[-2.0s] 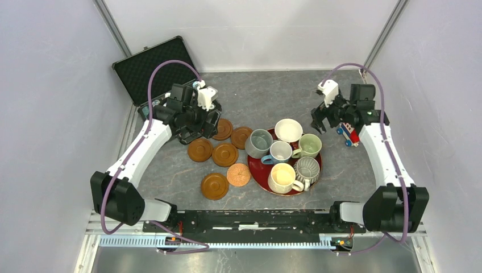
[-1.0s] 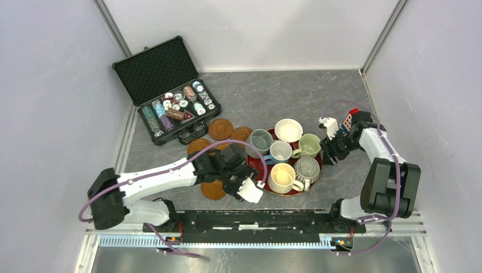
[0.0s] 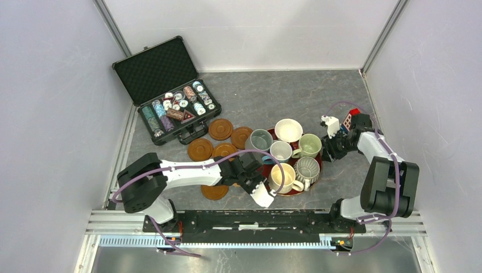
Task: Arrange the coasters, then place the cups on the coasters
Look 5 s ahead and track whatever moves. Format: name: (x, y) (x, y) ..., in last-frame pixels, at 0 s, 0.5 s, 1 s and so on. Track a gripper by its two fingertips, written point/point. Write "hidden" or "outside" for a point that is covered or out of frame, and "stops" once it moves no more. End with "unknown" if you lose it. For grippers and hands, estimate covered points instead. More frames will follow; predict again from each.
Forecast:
round red tray: (285, 161) (285, 161) (287, 155) (290, 133) (287, 112) (282, 100) (276, 90) (270, 87) stops
grey mug: (259, 143) (259, 143) (261, 138) (267, 117) (266, 96) (261, 84) (256, 75) (251, 70) stops
white cup: (288, 131) (288, 131) (287, 125) (290, 105) (287, 86) (282, 75) (278, 67) stops
blue mug: (279, 152) (280, 152) (282, 146) (286, 124) (284, 102) (279, 90) (273, 80) (267, 77) stops
light green mug: (309, 146) (309, 145) (309, 138) (311, 116) (307, 95) (301, 84) (296, 76) (291, 75) stops
cream yellow mug: (283, 178) (283, 178) (287, 171) (291, 147) (289, 124) (282, 111) (274, 100) (265, 97) (260, 97) stops
ribbed grey mug: (307, 170) (307, 170) (309, 161) (312, 138) (308, 115) (301, 103) (294, 95) (286, 93) (280, 96) stops
robot's left gripper: (260, 179)/(256, 184) (259, 180)/(258, 183) (263, 174)/(263, 174) (268, 148)/(268, 149) (266, 128)/(266, 129) (257, 109)/(257, 110) (251, 99)/(251, 100) (237, 99)/(237, 108) (231, 100)/(233, 116) (212, 116)/(220, 130) (198, 155)/(206, 170)
robot's right gripper: (320, 158)/(326, 154) (318, 160)/(320, 159) (321, 149)/(321, 149) (323, 125)/(323, 125) (317, 106)/(317, 106) (309, 91)/(309, 91) (303, 84)/(303, 84) (294, 93)/(300, 93) (290, 93)/(301, 90) (271, 117)/(282, 105) (240, 142)/(246, 129)

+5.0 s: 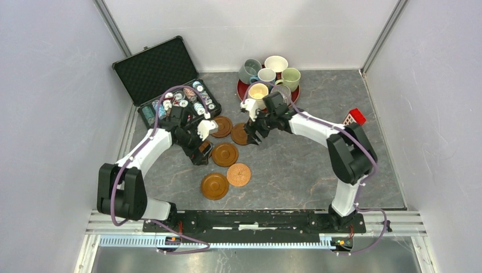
brown wooden coaster: (243, 134) (244, 134) (260, 136) (294, 128) (319, 114) (323, 112) stops
brown wooden coaster: (224, 155) (225, 155) (226, 154) (227, 152) (227, 152) (227, 152) (227, 152) (227, 152) (239, 149) (266, 143) (290, 134)
robot's left gripper: (199, 148)/(208, 163) (202, 162)/(209, 179) (209, 160)/(214, 177) (218, 161)/(222, 179) (216, 152)/(222, 169) (210, 150)/(218, 166) (202, 150)/(212, 165) (197, 149)/(208, 164) stops
robot's right gripper: (247, 141)/(254, 128) (238, 138)/(244, 126) (256, 145)/(260, 137) (290, 138)/(296, 131) (310, 118)/(317, 113) (308, 116)/(318, 108) (264, 138)/(270, 126) (234, 148)/(240, 135) (232, 149)/(238, 138) (267, 143)/(272, 135) (297, 131)/(304, 125)

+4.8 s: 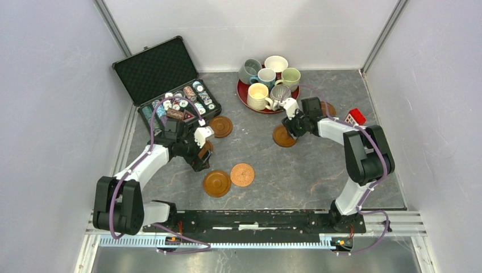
brown wooden coaster: (220, 127) (220, 127) (220, 128) (230, 136) (251, 149) (271, 152) (277, 152) stops
brown wooden coaster: (285, 136) (297, 132) stops
robot's left gripper: (199, 152)/(209, 166) (198, 145)/(208, 158) (211, 128)/(221, 142) (228, 131)/(235, 142) (254, 152)/(256, 163) (280, 154)/(280, 164) (275, 142)/(276, 160) (209, 141)/(217, 156) (209, 153)/(216, 168) (207, 153)/(214, 168) (212, 168)/(215, 185)
robot's right gripper: (289, 134)/(296, 127) (304, 130)/(310, 124) (302, 128)/(312, 120) (301, 121)/(312, 113) (308, 124)/(319, 116) (313, 130)/(324, 124) (311, 129)/(322, 122) (287, 138)/(295, 128) (283, 141)/(290, 131) (280, 142)/(287, 133) (263, 156)/(267, 145)

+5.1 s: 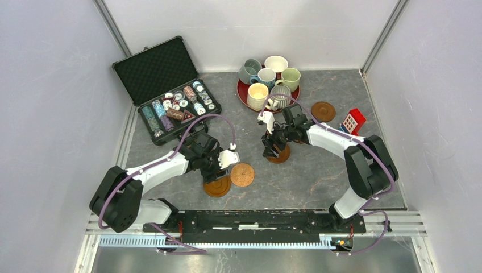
brown wooden coaster: (217, 183) (221, 177) (227, 167) stops
light orange coaster: (242, 174) (247, 172) (252, 171) (252, 171) (253, 175) (230, 192) (198, 186) (172, 176) (168, 173) stops
robot's left gripper: (214, 166)/(217, 179) (220, 159)/(223, 170) (226, 150)/(231, 163) (251, 159)/(253, 171) (253, 175)/(253, 185) (227, 191)/(225, 199) (193, 179)/(194, 187) (169, 169)/(172, 176) (178, 143)/(185, 154) (196, 140)/(203, 151) (200, 145)/(206, 156)
robot's right gripper: (263, 155)/(267, 144) (264, 153)/(268, 143) (271, 146)/(276, 137) (276, 139)/(282, 131) (278, 137)/(284, 129) (277, 138)/(283, 130) (263, 149)/(268, 140) (249, 156)/(252, 147) (236, 159)/(241, 147) (231, 160)/(237, 149) (238, 158)/(242, 149)

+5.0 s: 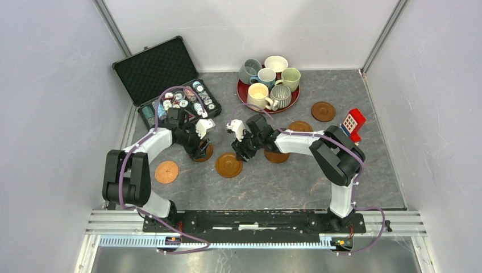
round red tray: (268, 89) (268, 89) (268, 89) (268, 89) (268, 89) (268, 89) (268, 89) (268, 89) (268, 89) (264, 93) (257, 100)
grey mug: (250, 71) (250, 71) (250, 71) (250, 71) (250, 71) (250, 71) (250, 71) (250, 71) (250, 71) (244, 77) (236, 84)
white cup: (276, 66) (276, 66) (276, 66) (276, 66) (276, 66) (276, 66) (276, 66) (276, 66) (276, 66) (270, 70) (261, 75)
blue mug: (265, 78) (265, 78) (265, 78) (265, 78) (265, 78) (265, 78) (265, 78) (265, 78) (265, 78) (261, 83) (254, 90)
light green mug: (290, 78) (290, 78) (290, 78) (290, 78) (290, 78) (290, 78) (290, 78) (290, 78) (290, 78) (285, 82) (277, 87)
cream yellow mug: (258, 97) (258, 97) (258, 97) (258, 97) (258, 97) (258, 97) (258, 97) (258, 97) (258, 97) (255, 101) (250, 109)
ribbed grey mug: (280, 96) (280, 96) (280, 96) (280, 96) (280, 96) (280, 96) (280, 96) (280, 96) (280, 96) (278, 100) (272, 106)
brown wooden coaster: (200, 151) (200, 153) (202, 167) stops
brown wooden coaster: (229, 165) (238, 166) stops
robot's left gripper: (200, 145)/(206, 156) (204, 155)/(207, 163) (205, 171)/(206, 177) (206, 173)/(207, 181) (204, 153)/(209, 171) (200, 133)/(211, 147) (198, 132)/(211, 145) (198, 133)/(211, 146) (197, 132)/(210, 146) (195, 130)/(209, 142) (188, 126)/(203, 135)
robot's right gripper: (238, 158)/(242, 149) (247, 158)/(251, 150) (248, 158)/(253, 149) (248, 159)/(253, 150) (250, 132)/(256, 122) (244, 108)/(250, 99) (238, 105)/(244, 97) (242, 107)/(246, 102) (244, 104)/(244, 104) (241, 113)/(241, 113) (235, 122)/(235, 122)

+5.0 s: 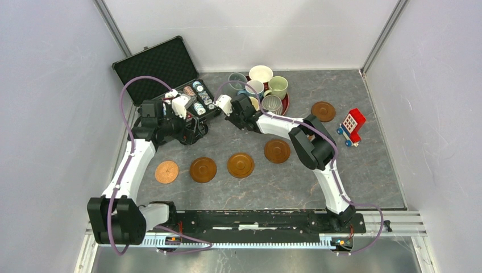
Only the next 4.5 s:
robot's left gripper: (187, 126)/(203, 135) (190, 126)/(205, 134) (183, 123)/(200, 129) (172, 124)/(192, 128) stops
robot's right gripper: (235, 121)/(235, 121) (231, 130)/(237, 121) (260, 126)/(272, 114) (264, 123)/(280, 111) (263, 126)/(280, 117) (269, 121)/(282, 115) (275, 118)/(283, 114) (275, 121)/(280, 118) (276, 121)/(280, 119) (280, 120)/(283, 119)

